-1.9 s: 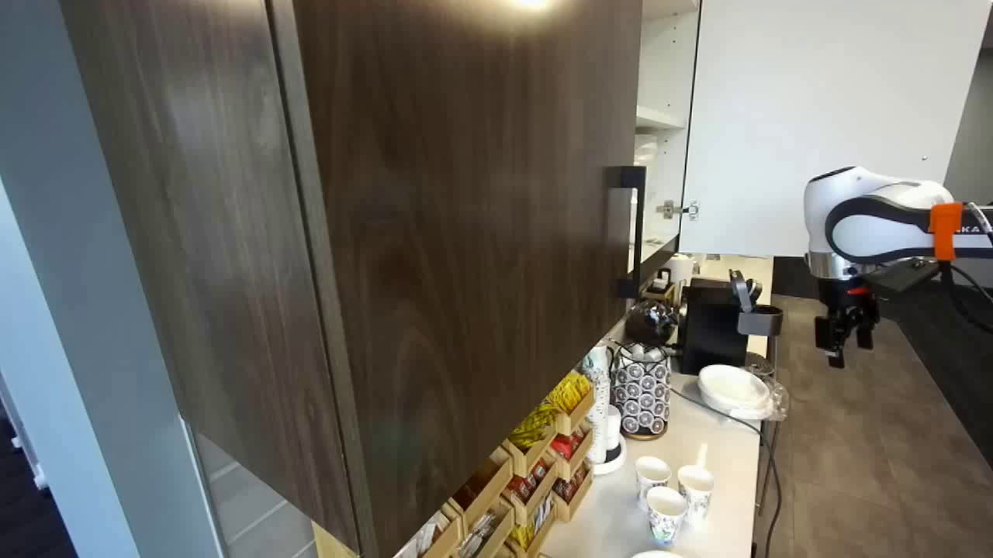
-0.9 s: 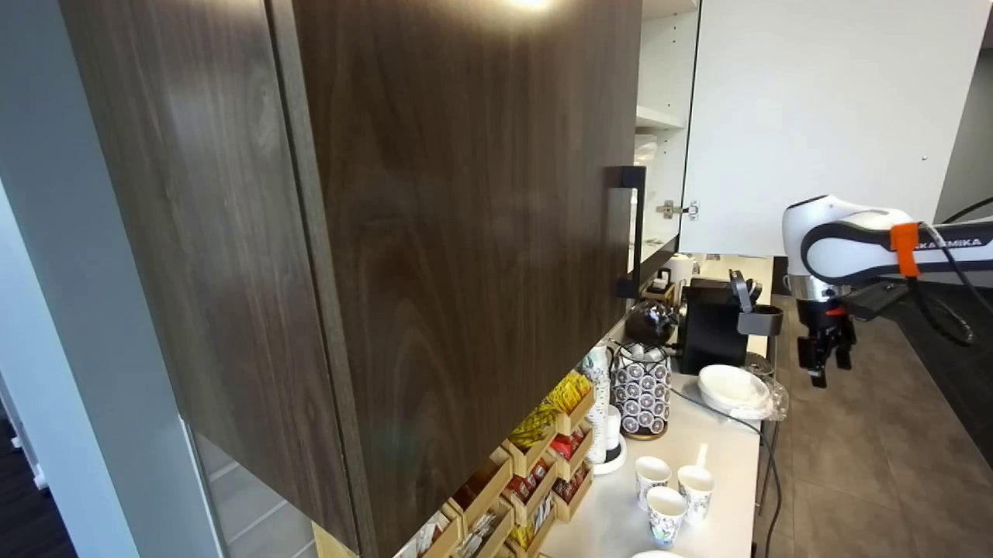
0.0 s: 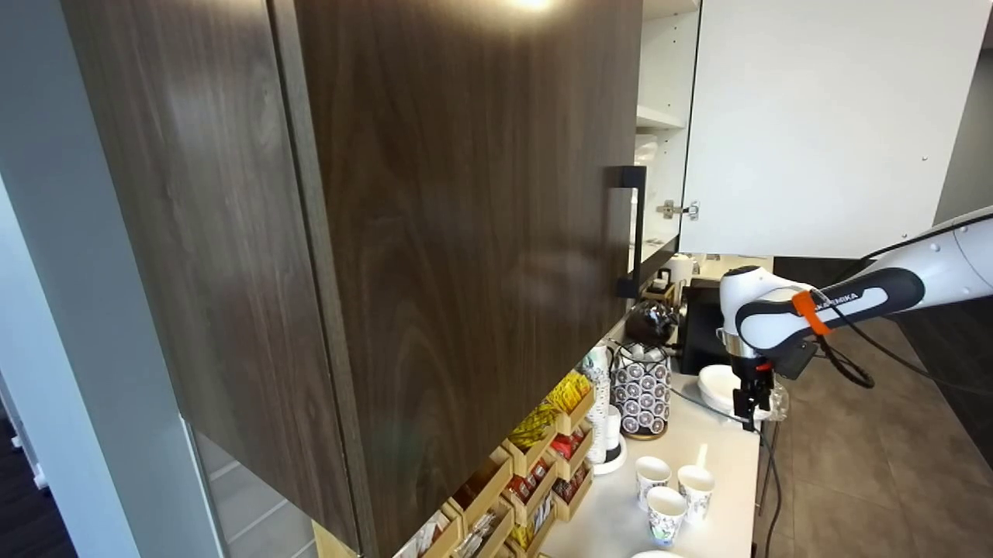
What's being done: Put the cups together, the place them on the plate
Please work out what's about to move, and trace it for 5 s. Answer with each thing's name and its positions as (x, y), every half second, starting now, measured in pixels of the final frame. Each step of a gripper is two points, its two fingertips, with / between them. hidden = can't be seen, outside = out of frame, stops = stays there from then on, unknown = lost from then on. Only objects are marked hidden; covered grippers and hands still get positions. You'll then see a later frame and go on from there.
gripper: (764, 410)/(751, 429) (751, 413)/(741, 433) (723, 433)/(718, 456) (722, 435)/(717, 458) (712, 443)/(708, 466) (708, 463)/(702, 486) (705, 469)/(698, 492) (700, 468)/(692, 491) stops

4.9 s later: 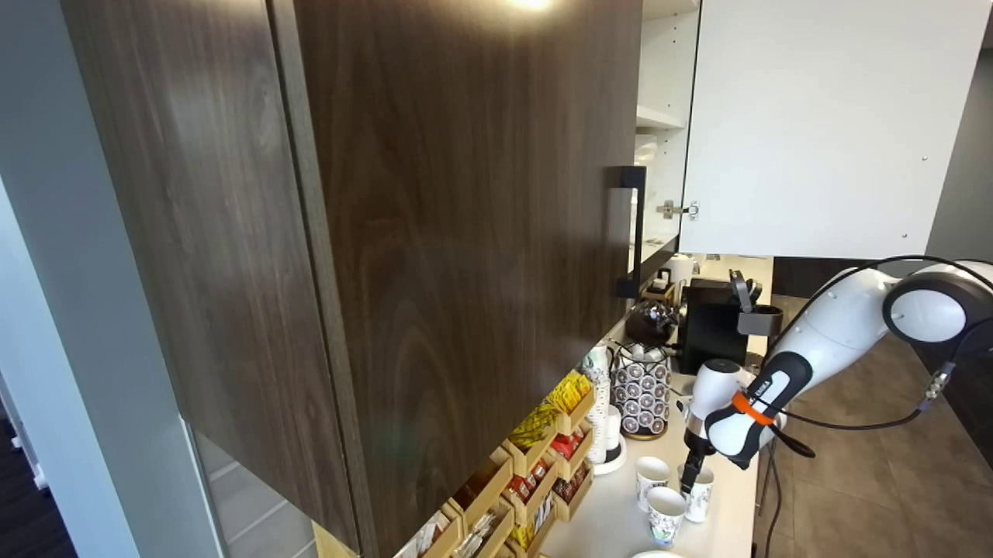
patterned paper cup: (695, 491) (699, 490) (698, 483) (697, 475) (700, 443) (676, 465) (672, 483) (669, 493) (669, 510) stops
gripper: (693, 469)/(686, 492) (688, 471)/(682, 490) (690, 484)/(688, 490) (693, 472)/(693, 473) (698, 438)/(697, 440) (678, 458)/(678, 461) (676, 482)/(677, 484) (671, 484)/(671, 486) (671, 500)/(671, 501) (670, 515)/(670, 516) (670, 516)/(670, 517)

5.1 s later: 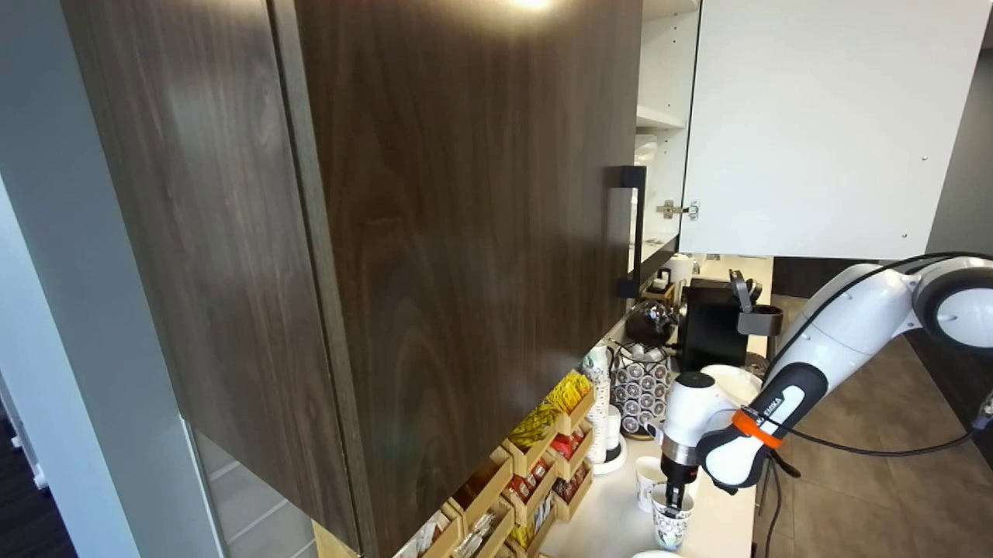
patterned paper cup: (670, 516) (667, 506) (662, 478) (656, 449) (659, 424) (661, 440) (661, 461) (661, 476) (661, 488) (659, 488) (657, 481)
patterned paper cup: (670, 522) (667, 512) (661, 484) (655, 455) (658, 430) (660, 447) (661, 467) (661, 480) (661, 491) (659, 492) (656, 485)
gripper: (670, 515)/(670, 517) (667, 502)/(666, 503) (658, 483)/(657, 484) (651, 456)/(651, 457) (663, 417)/(663, 418) (663, 434)/(663, 435) (661, 455)/(660, 455) (660, 475)/(660, 476) (659, 485)/(659, 486) stops

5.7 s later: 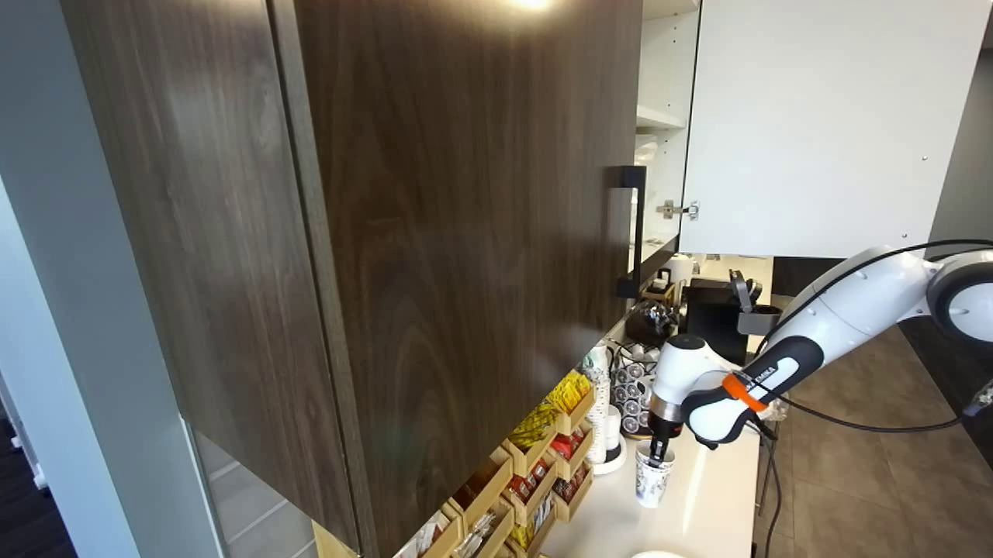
patterned paper cup: (653, 471) (663, 512) (674, 542) (676, 552) (677, 551) (678, 554) (680, 555) hidden hidden hidden hidden
patterned paper cup: (652, 476) (663, 517) (674, 545) (676, 554) (677, 554) (678, 555) (680, 556) hidden hidden hidden hidden
patterned paper cup: (652, 480) (662, 521) (673, 548) (676, 556) (677, 556) (678, 556) (680, 556) hidden hidden hidden hidden
gripper: (653, 467)/(653, 467) (666, 503)/(666, 505) (680, 538)/(681, 540) (688, 556)/outside (686, 550)/(686, 551) (687, 555)/outside (679, 537)/outside (675, 523)/outside (675, 522)/outside (684, 538)/outside (686, 550)/outside

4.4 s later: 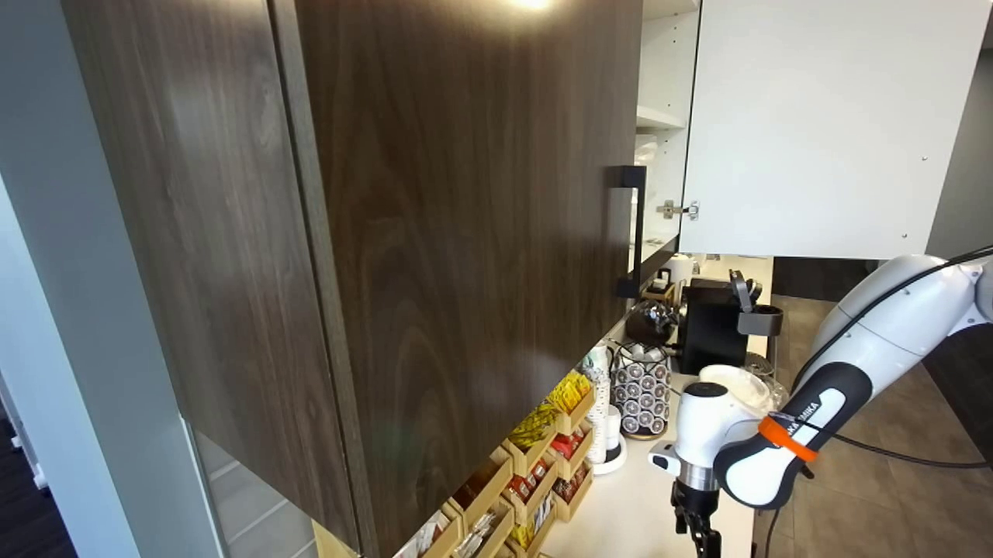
gripper: (681, 533)/outside (686, 548)/outside outside outside (667, 554)/outside (657, 532)/(659, 535) (661, 522)/(663, 526) (658, 507)/(668, 531) (666, 472)/(677, 505) (686, 449)/(696, 478) (694, 443)/(705, 470)

